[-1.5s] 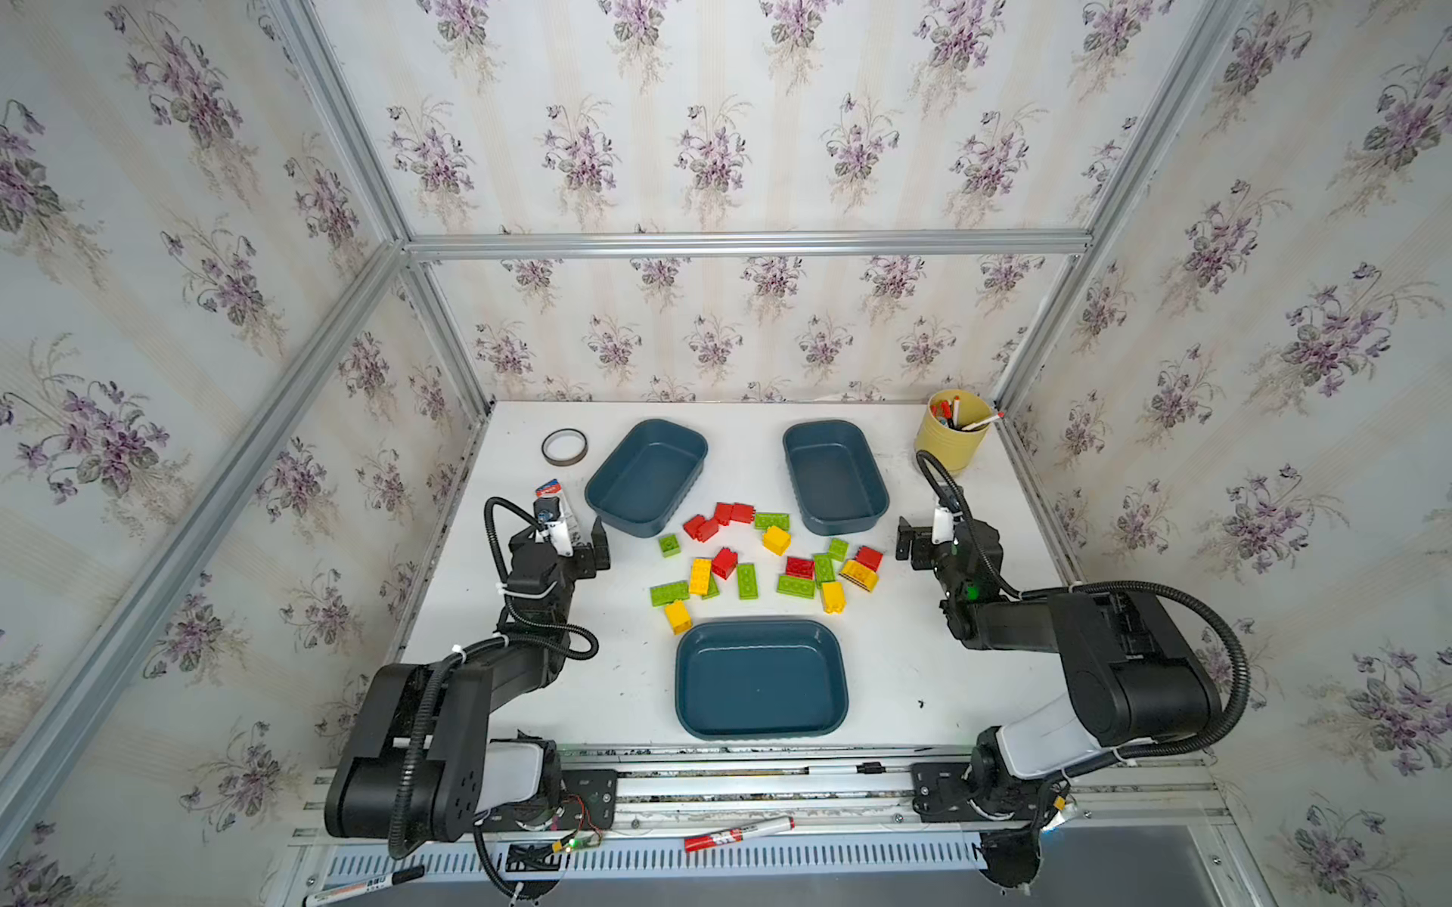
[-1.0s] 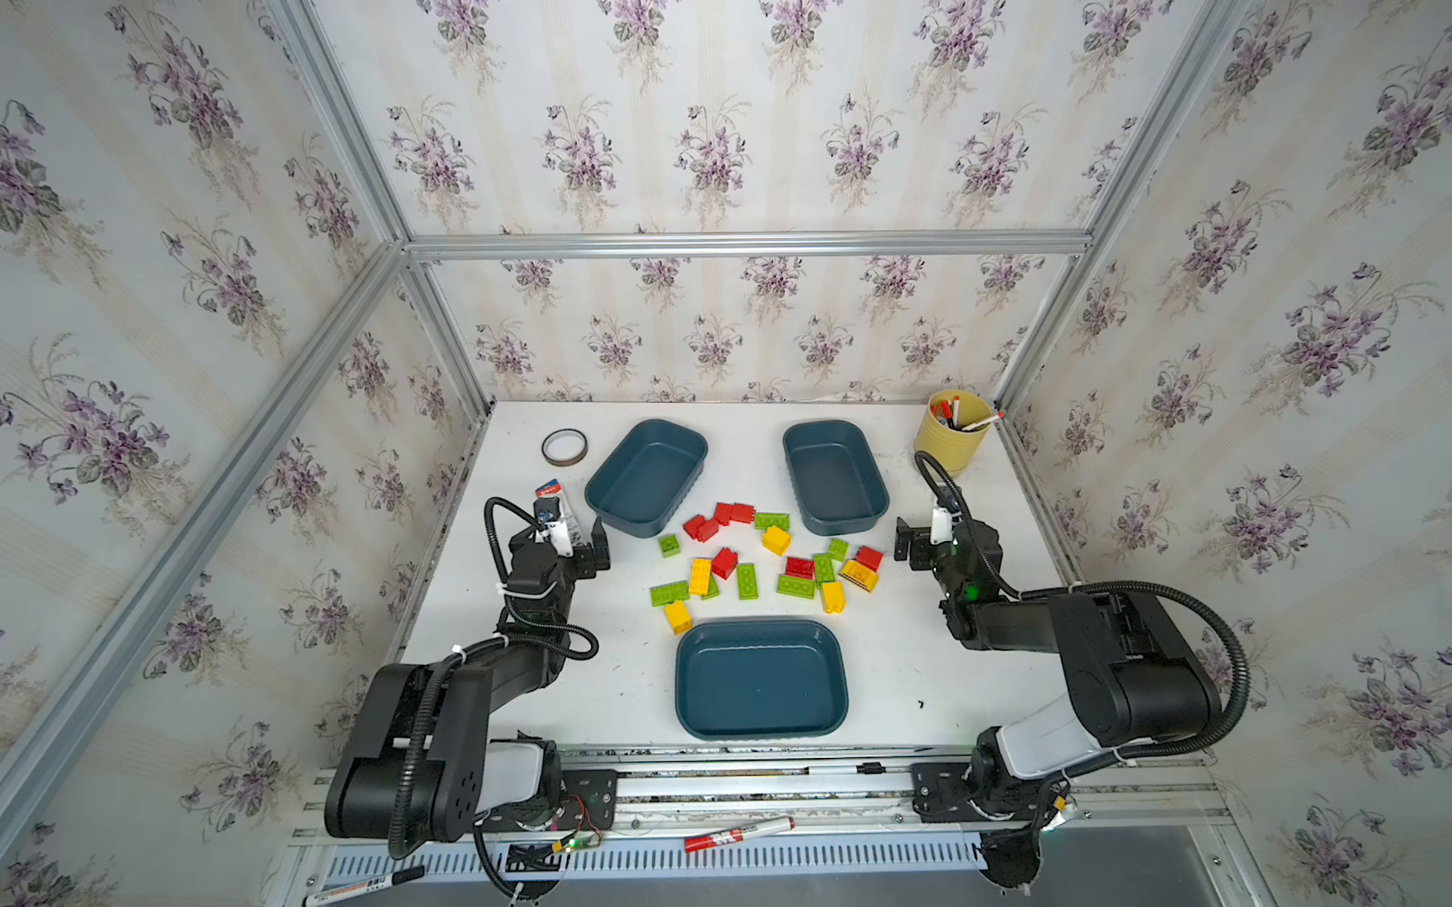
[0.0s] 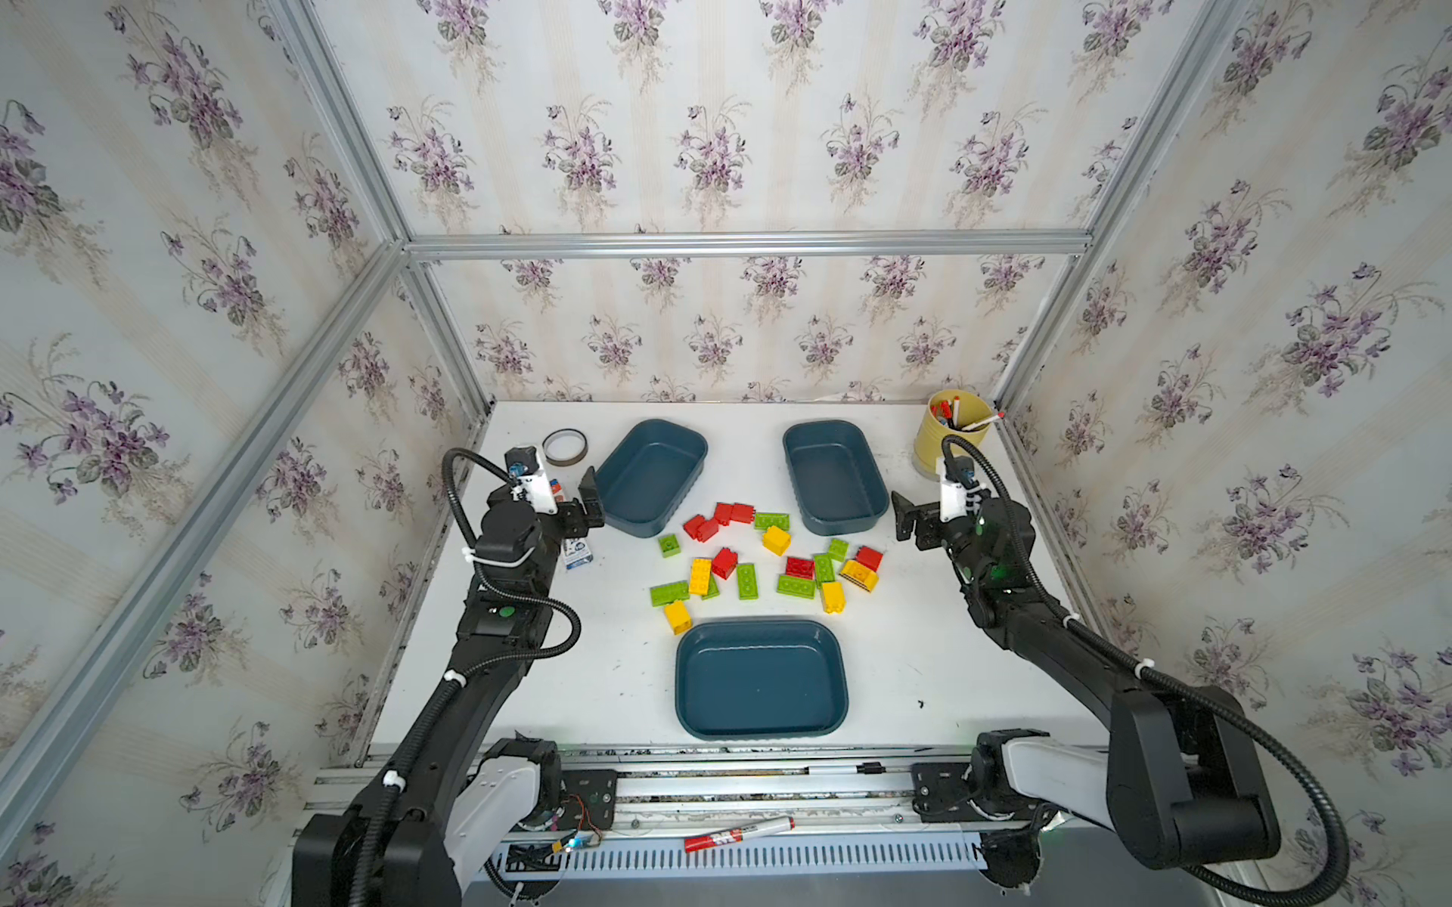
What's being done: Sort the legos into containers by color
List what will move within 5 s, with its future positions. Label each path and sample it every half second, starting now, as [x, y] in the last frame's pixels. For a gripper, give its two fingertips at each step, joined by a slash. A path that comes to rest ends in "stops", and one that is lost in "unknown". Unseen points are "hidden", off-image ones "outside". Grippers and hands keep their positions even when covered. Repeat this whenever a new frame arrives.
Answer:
robot's left gripper: [529, 475]/[592, 471] [585, 518]/[641, 508] [632, 549]/[682, 536] [646, 553]/[686, 544] [653, 557]/[683, 551] [663, 549]/[679, 546] [669, 532]/[687, 529] [651, 501]/[668, 499] [630, 496]/[660, 493] [640, 525]/[679, 524] [659, 563]/[689, 580]
robot's right gripper: [891, 495]/[945, 484] [837, 517]/[873, 490] [814, 538]/[842, 510] [811, 545]/[839, 517] stops

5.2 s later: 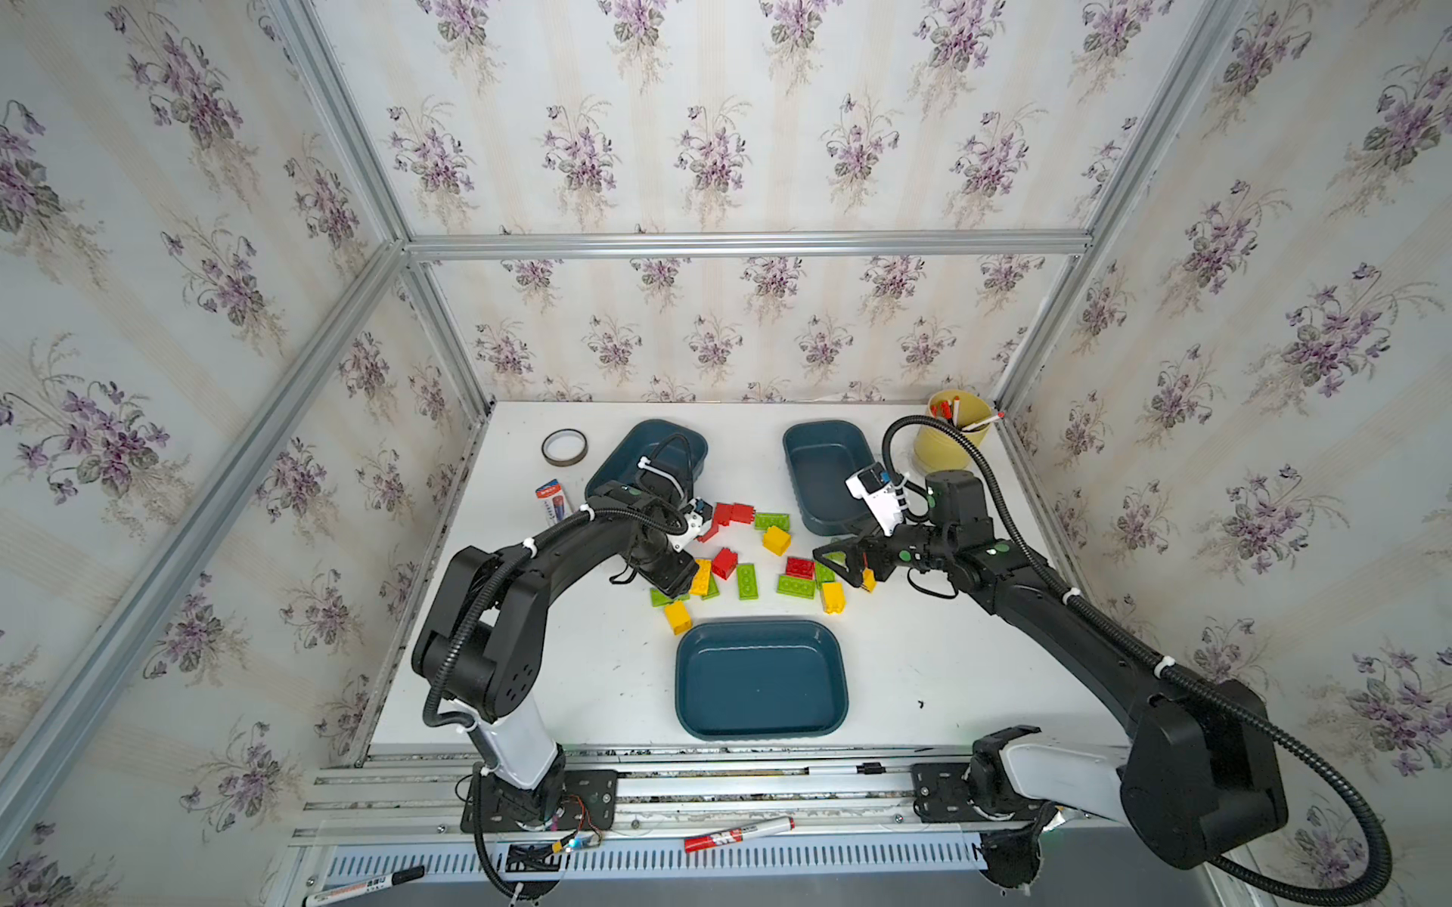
long green lego: [669, 592] [669, 592] [669, 592] [668, 592] [667, 586] [652, 543] [631, 497] [625, 502] [628, 506] hidden [628, 506]
robot's left gripper: [661, 570]/[686, 590] [660, 577]/[679, 596] [660, 586]/[678, 606] [660, 584]/[674, 602] [662, 585]/[671, 598] [663, 528]/[676, 540] [629, 485]/[644, 492] [609, 487]/[638, 498] [622, 520]/[662, 526] [645, 593]/[688, 585] [656, 615]/[694, 602]
robot's right gripper: [814, 554]/[842, 526] [815, 556]/[843, 528] [814, 556]/[842, 529] [814, 556]/[842, 529] [814, 556]/[841, 529] [810, 548]/[836, 522] [806, 541]/[831, 517] [801, 542]/[825, 518] [801, 549]/[821, 526] [805, 577]/[821, 552] [804, 590]/[818, 564]

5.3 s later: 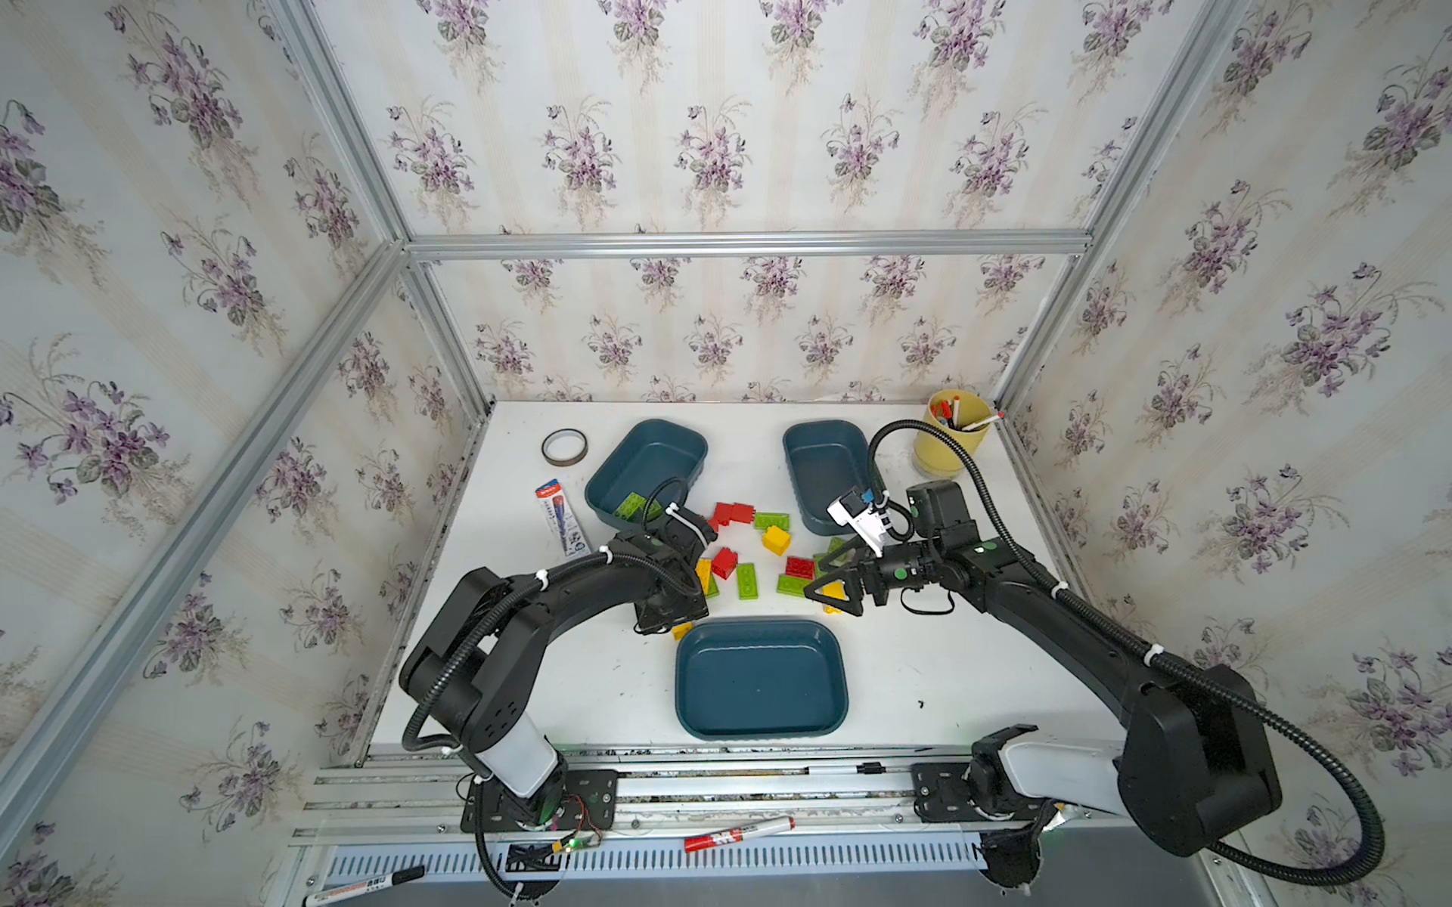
small yellow lego: [678, 621] [678, 612] [694, 608] [717, 675] [733, 683] stops
long yellow lego: [699, 576] [699, 576] hidden hidden hidden [699, 578] [703, 576] [703, 578] [706, 626] [706, 683] [708, 680]
robot's left gripper: [661, 624]/[695, 613] [667, 607]/[686, 602] [688, 599]/[709, 598] [703, 654]/[738, 658] [681, 593]/[720, 595] [683, 578]/[715, 583] [693, 576]/[712, 579] [694, 564]/[713, 566] [716, 630]/[735, 636] [692, 676]/[722, 682] [685, 609]/[724, 610]

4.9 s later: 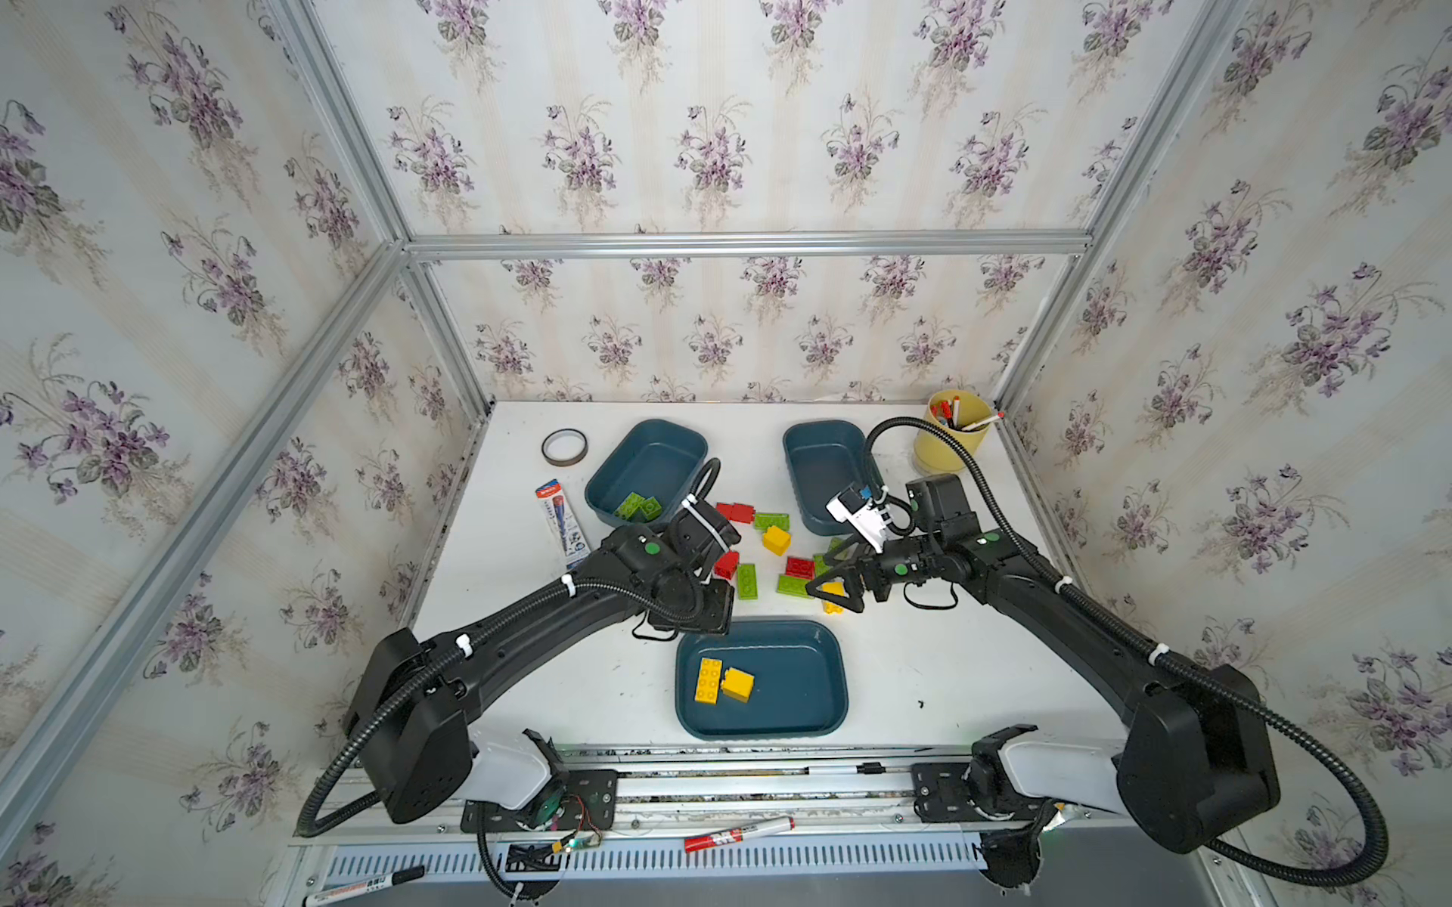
long green lego: hidden [706, 580] [706, 580] [707, 576] hidden hidden [626, 481] hidden hidden hidden hidden
robot's left gripper: [690, 620]/[728, 623] [686, 572]/[724, 569] [691, 587]/[725, 585] [700, 580]/[717, 579] [685, 548]/[703, 547] [635, 486]/[652, 488] [612, 475]/[631, 481] [623, 473]/[659, 484] [693, 502]/[724, 516] [701, 522]/[724, 535] [705, 525]/[720, 533]

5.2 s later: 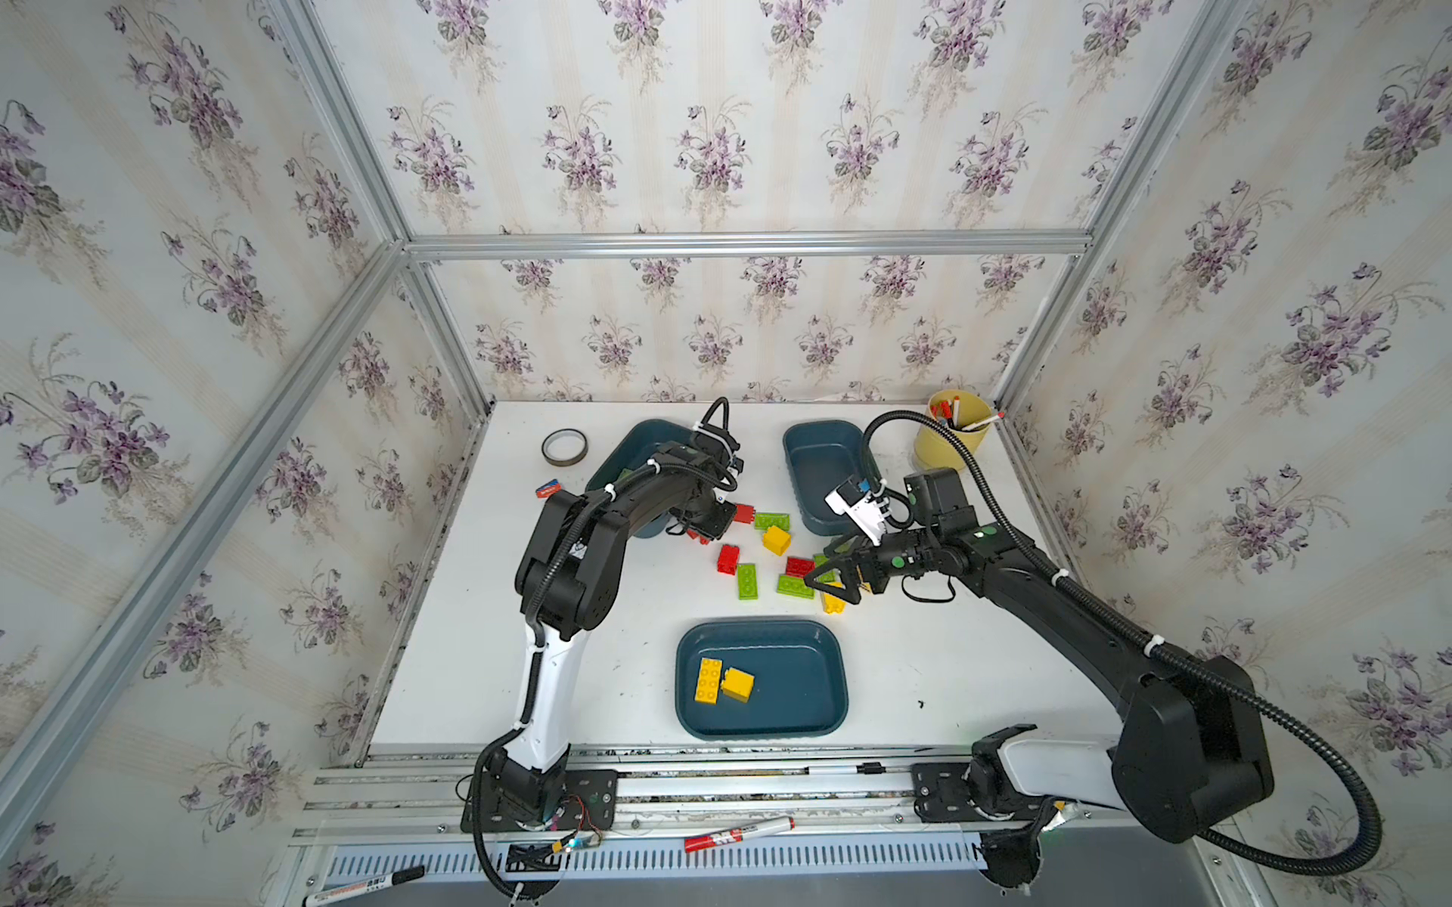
small red lego: [706, 531] [706, 527] [736, 518] [786, 505] [826, 496] stops
robot's left gripper: [707, 528]/[718, 534] [708, 533]/[715, 537] [727, 496]/[735, 498] [801, 473]/[809, 474] [815, 477]/[840, 476] [753, 488]/[783, 499] [683, 519]/[713, 537] [686, 511]/[712, 531] [690, 520]/[712, 537] [699, 528]/[711, 537] [730, 498]/[745, 504]
robot's right gripper: [805, 581]/[824, 554] [805, 580]/[824, 554] [808, 573]/[829, 545] [821, 557]/[849, 529] stops

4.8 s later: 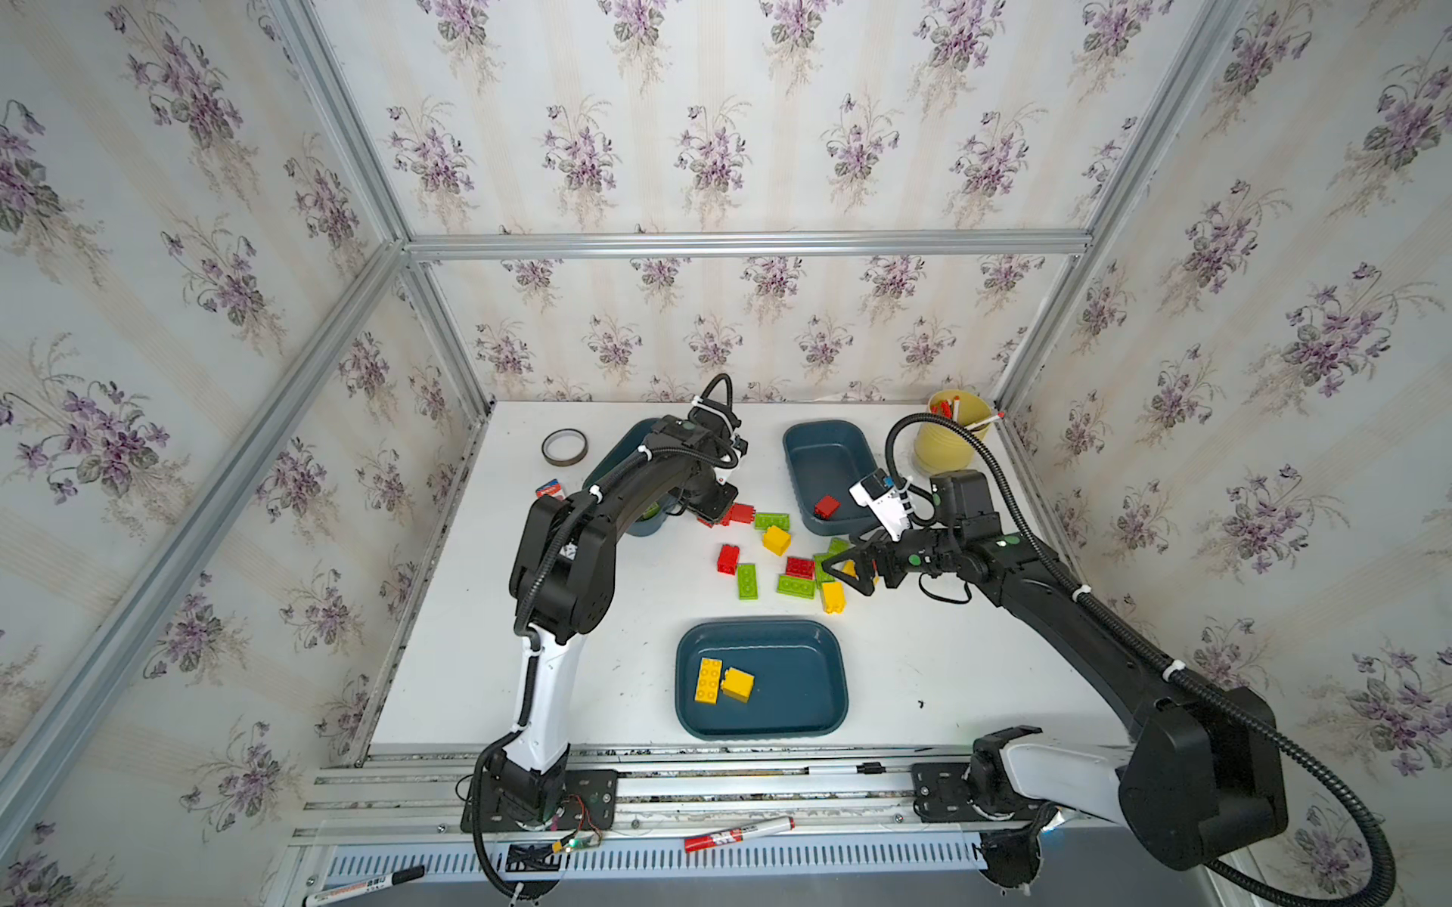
robot's left gripper: [706, 511]/[720, 519] [781, 479]/[796, 482] [816, 479]/[830, 479] [794, 471]/[826, 473] [724, 510]/[756, 517] [707, 519]/[736, 526] [709, 512]/[734, 518] [710, 508]/[731, 513] [713, 506]/[728, 509] [769, 477]/[786, 479] [821, 490]/[837, 490]
robot's right gripper: [823, 566]/[850, 540] [831, 555]/[863, 529] [837, 556]/[870, 531] [838, 556]/[871, 531] [835, 558]/[867, 533] [836, 558]/[868, 533] [836, 559]/[868, 534] [835, 559]/[867, 535] [835, 560]/[866, 535] [838, 549]/[872, 526] [855, 536]/[895, 518]

